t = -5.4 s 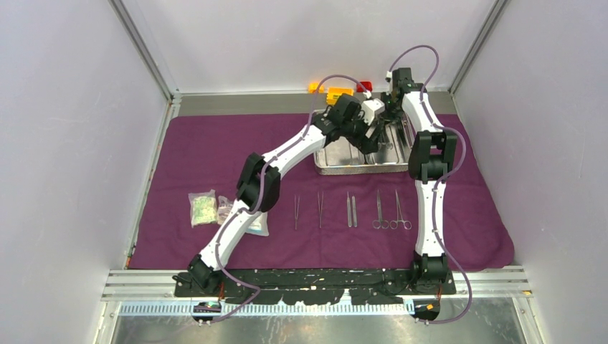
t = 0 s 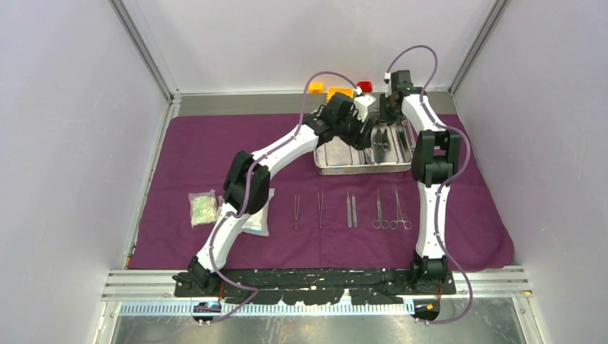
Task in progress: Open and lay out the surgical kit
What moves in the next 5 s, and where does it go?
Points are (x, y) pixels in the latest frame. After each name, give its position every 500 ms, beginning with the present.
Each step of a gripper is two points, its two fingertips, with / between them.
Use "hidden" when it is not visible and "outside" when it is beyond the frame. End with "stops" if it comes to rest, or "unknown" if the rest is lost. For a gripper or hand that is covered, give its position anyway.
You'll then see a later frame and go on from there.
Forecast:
robot's left gripper: (360, 137)/(371, 145) (357, 138)/(368, 146) (355, 138)/(366, 146) (352, 138)/(363, 145) (351, 138)/(362, 146) (351, 138)/(362, 146) (351, 139)/(362, 147) (351, 143)/(361, 150) (343, 148)/(352, 156) (341, 150)/(350, 159) (351, 139)/(361, 147)

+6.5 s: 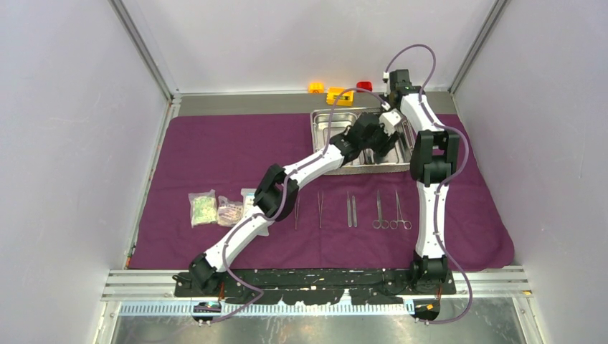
robot's left gripper: (385, 136)/(395, 146) (386, 137)/(394, 147) (387, 141)/(390, 146) (386, 144)/(386, 145) (381, 138)/(387, 145) (373, 136)/(382, 146) (354, 133)/(366, 145) (348, 134)/(360, 146) (342, 135)/(354, 147) stops

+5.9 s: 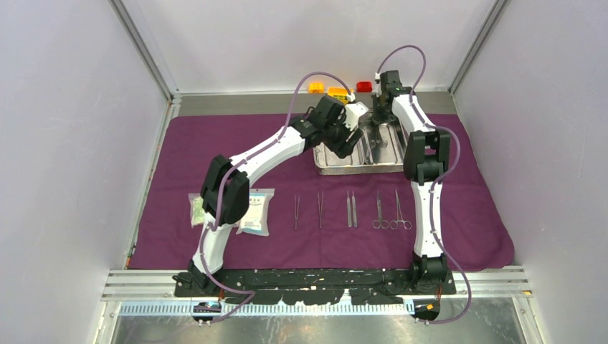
robot's left gripper: (340, 140)/(351, 152) (339, 140)/(351, 152) (339, 140)/(351, 152) (339, 140)/(351, 152) (338, 138)/(349, 150) (350, 136)/(361, 145) (367, 137)/(378, 142) (376, 134)/(387, 139) (374, 140)/(385, 146) (368, 131)/(379, 139) (361, 134)/(372, 143)
robot's right gripper: (375, 124)/(375, 124) (370, 124)/(371, 124) (365, 124)/(369, 124) (368, 123)/(370, 123) (370, 123)/(370, 123) (372, 124)/(372, 124) (376, 121)/(376, 121) (377, 120)/(377, 120) (378, 122)/(383, 122) (383, 128)/(392, 127) (382, 138)/(391, 136)

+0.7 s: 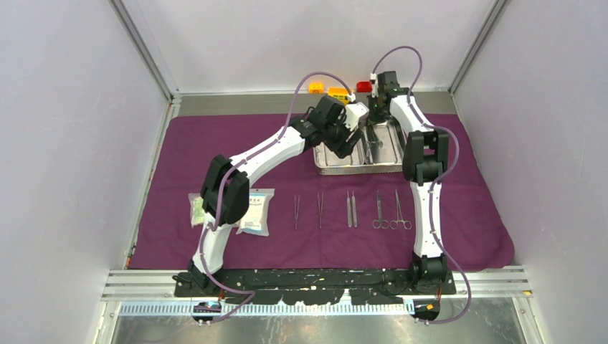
robot's left gripper: (339, 140)/(351, 152) (340, 140)/(351, 152) (338, 138)/(350, 150) (340, 137)/(351, 149) (361, 136)/(371, 143) (372, 136)/(383, 141) (377, 136)/(388, 142) (369, 141)/(380, 148) (366, 127)/(377, 136) (358, 139)/(369, 149) (356, 142)/(367, 152)
robot's right gripper: (369, 124)/(369, 124) (366, 124)/(370, 123) (369, 123)/(369, 123) (370, 123)/(370, 123) (374, 124)/(374, 124) (377, 119)/(377, 119) (378, 120)/(378, 120) (380, 125)/(389, 125) (383, 134)/(392, 132) (380, 142)/(389, 140) (379, 146)/(387, 143)

